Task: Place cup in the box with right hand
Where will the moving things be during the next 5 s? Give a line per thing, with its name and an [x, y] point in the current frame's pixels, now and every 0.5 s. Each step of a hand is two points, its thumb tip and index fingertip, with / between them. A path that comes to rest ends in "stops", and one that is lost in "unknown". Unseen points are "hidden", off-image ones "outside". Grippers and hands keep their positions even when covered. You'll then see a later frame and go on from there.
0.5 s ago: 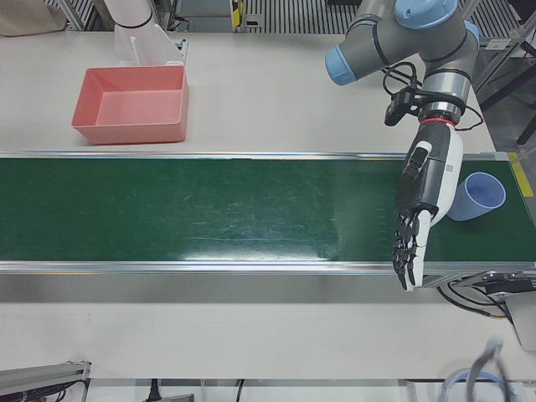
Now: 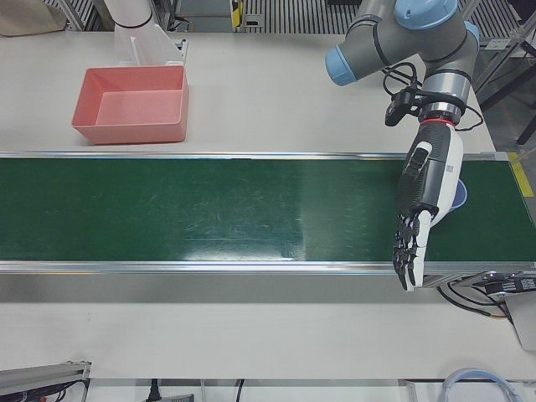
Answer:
blue plastic cup: [441, 196] [398, 196] [356, 195] [314, 195] [271, 194] [227, 194] [184, 194] [142, 194] [100, 194] [59, 193] [19, 193]

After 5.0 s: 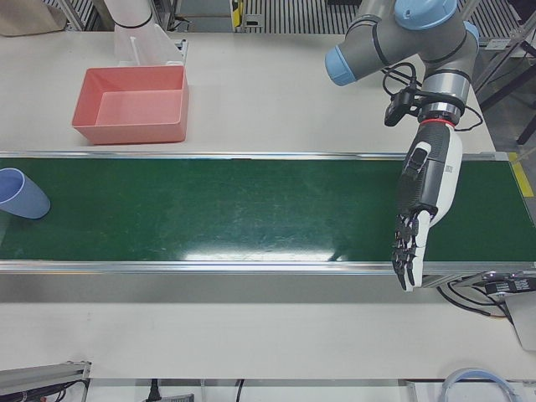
blue plastic cup: [18, 193] hidden hidden hidden hidden hidden hidden hidden hidden hidden [0, 57]

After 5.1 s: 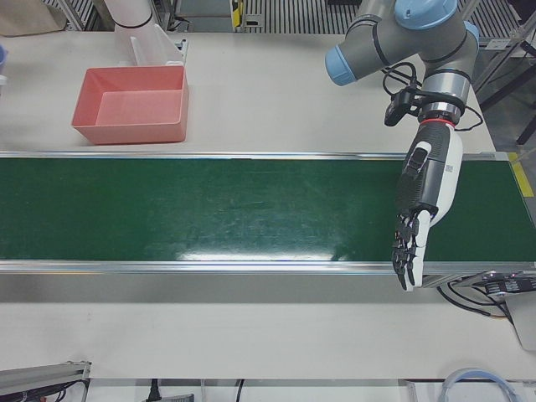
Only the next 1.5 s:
blue plastic cup: [0, 57] [38, 77] [76, 98] [106, 114]
left robot hand: [2, 49]/[6, 80] [9, 48]/[10, 79] [15, 47]/[14, 78] [21, 47]/[17, 78]

